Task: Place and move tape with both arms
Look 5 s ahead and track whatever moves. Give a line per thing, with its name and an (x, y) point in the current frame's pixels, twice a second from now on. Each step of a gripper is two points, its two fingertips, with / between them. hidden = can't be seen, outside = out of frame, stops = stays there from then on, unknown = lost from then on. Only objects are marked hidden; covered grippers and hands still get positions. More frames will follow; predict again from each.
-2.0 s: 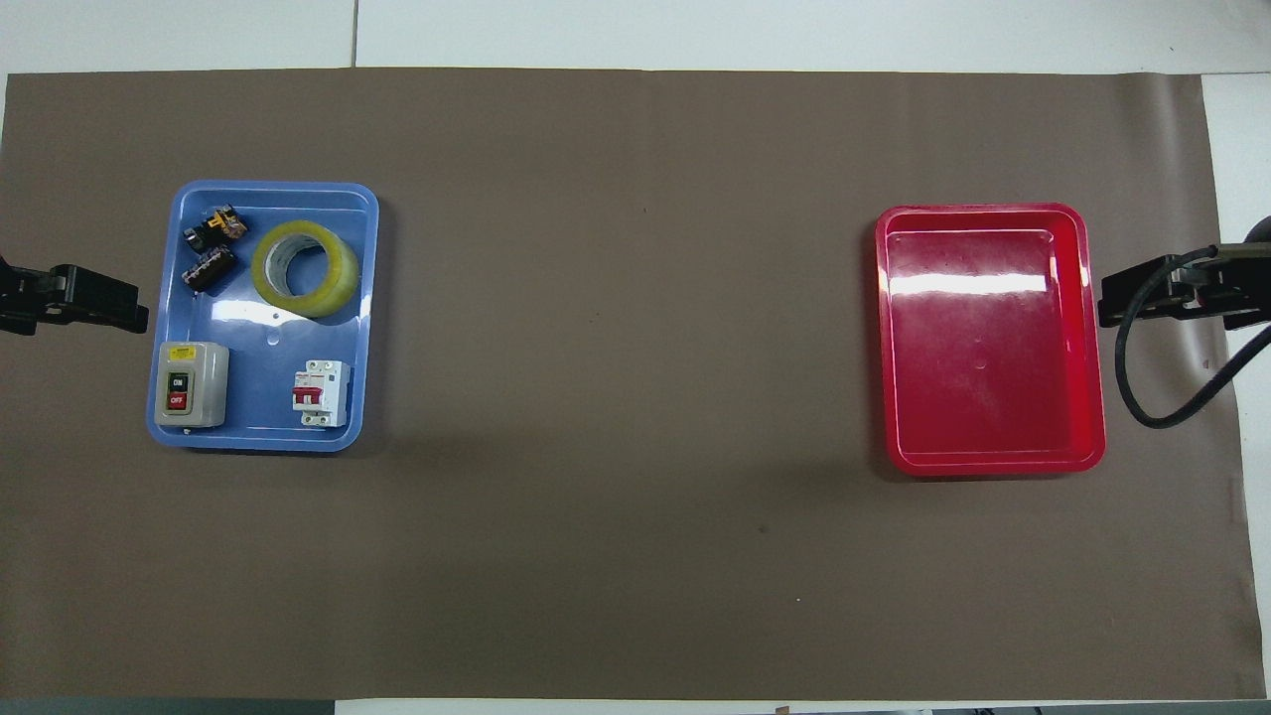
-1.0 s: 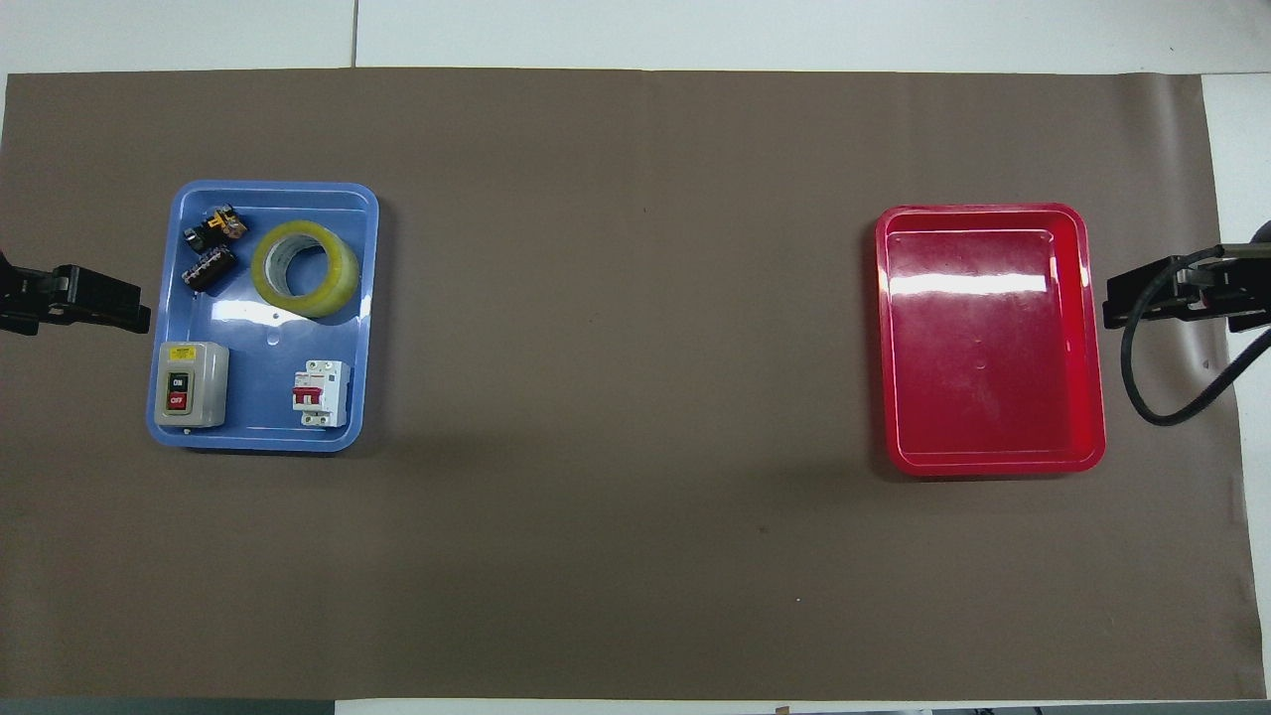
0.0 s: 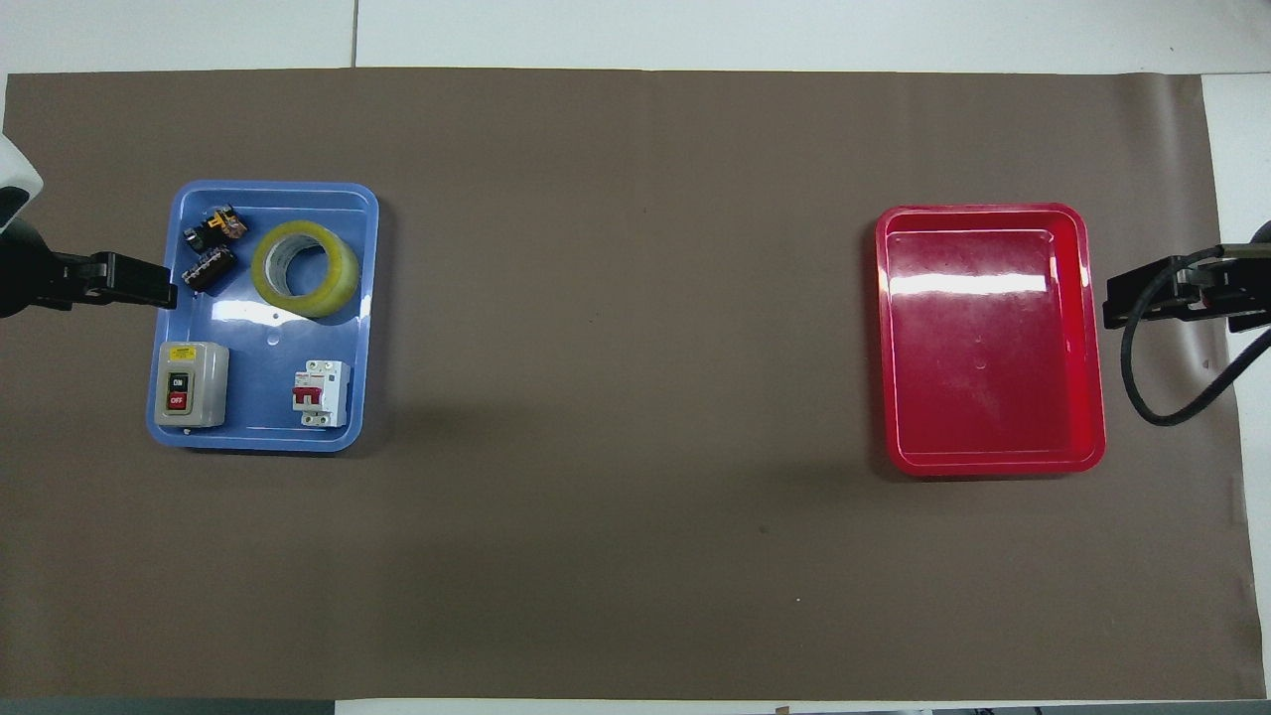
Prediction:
yellow tape roll: (306, 268) (306, 268) (306, 268) (306, 268) (306, 268) (298, 267) (293, 266) (358, 272) (507, 282) (594, 306) (605, 318)
robot's left gripper: (161, 294)/(60, 296) (236, 262)/(152, 263) (292, 249)/(218, 251) (306, 261)/(236, 264) (304, 274)/(236, 278) (271, 268)/(255, 269) (236, 269)/(218, 270) (328, 278)/(310, 280) (479, 285)/(461, 289) (563, 308)/(547, 311) (576, 318)/(560, 320)

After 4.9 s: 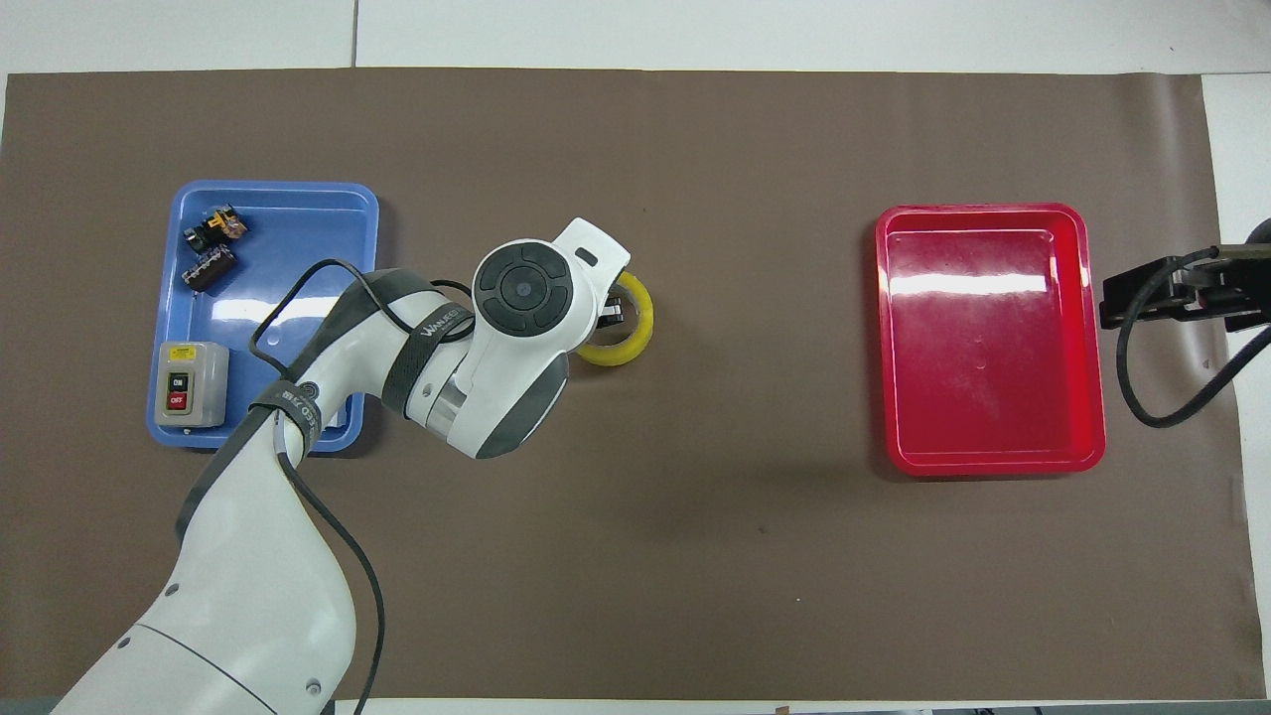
yellow tape roll: (606, 318) (604, 318) (604, 318) (604, 318) (604, 318) (604, 318) (604, 318) (604, 318) (612, 311) (712, 270) (861, 252)
robot's left gripper: (575, 318)/(559, 320) (574, 318)/(559, 320) (589, 302)/(527, 312) (478, 264)/(397, 284) (292, 273)/(202, 287) (164, 306)/(65, 317) (108, 301)/(0, 314) (112, 305)/(5, 318) (131, 323)/(24, 334) stops
robot's right gripper: (1229, 317)/(1111, 314) (1228, 317)/(1111, 314) (1228, 317)/(1111, 314) (1227, 313)/(1111, 317) (1066, 295)/(962, 315) (782, 278)/(704, 297) (680, 281)/(611, 296) (675, 289)/(616, 304) (656, 297)/(641, 301) (741, 253)/(725, 259) (906, 222)/(891, 231)

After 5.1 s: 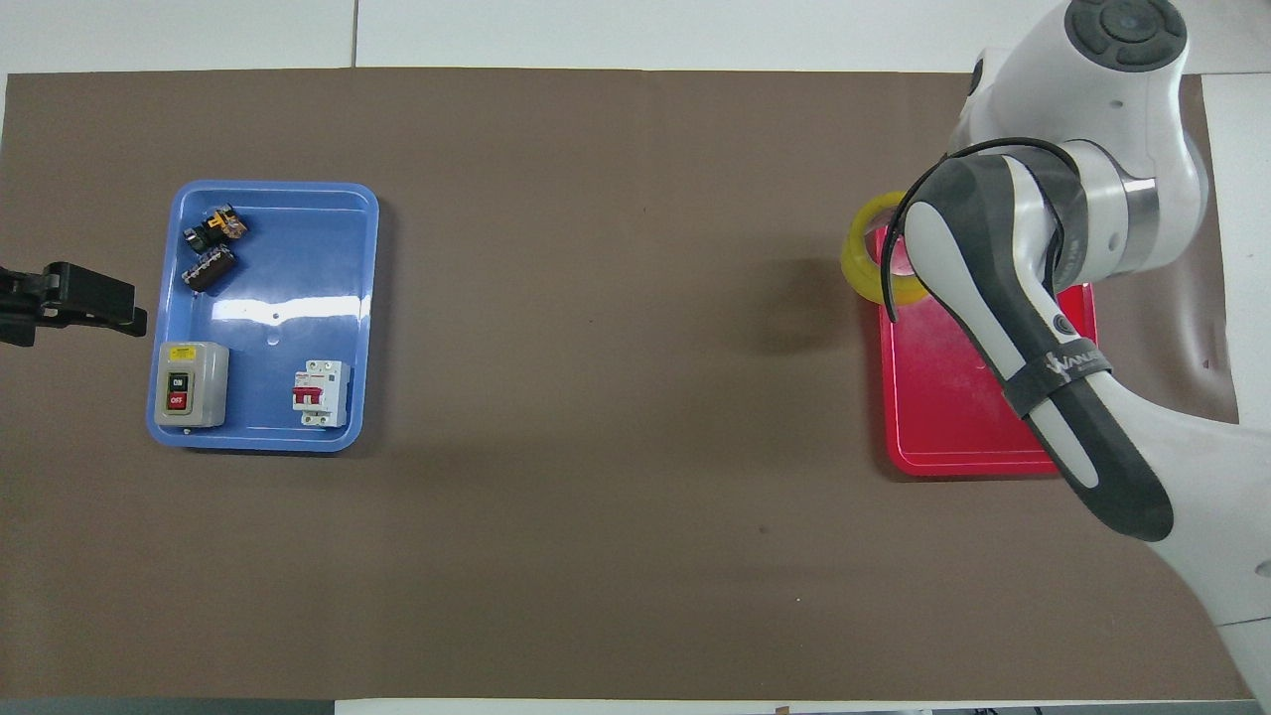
yellow tape roll: (900, 250) (1003, 299) (990, 334) (979, 343) stops
robot's right gripper: (934, 224)/(919, 234) (1043, 270)/(1031, 280) (1024, 313)/(1012, 323) (1010, 316)/(995, 328) (1040, 245)/(966, 269) (1154, 225)/(1056, 223) outside/(1154, 286) outside/(1156, 309) (1269, 324)/(1146, 311) (1263, 316)/(1140, 309) (1263, 314)/(1140, 310)

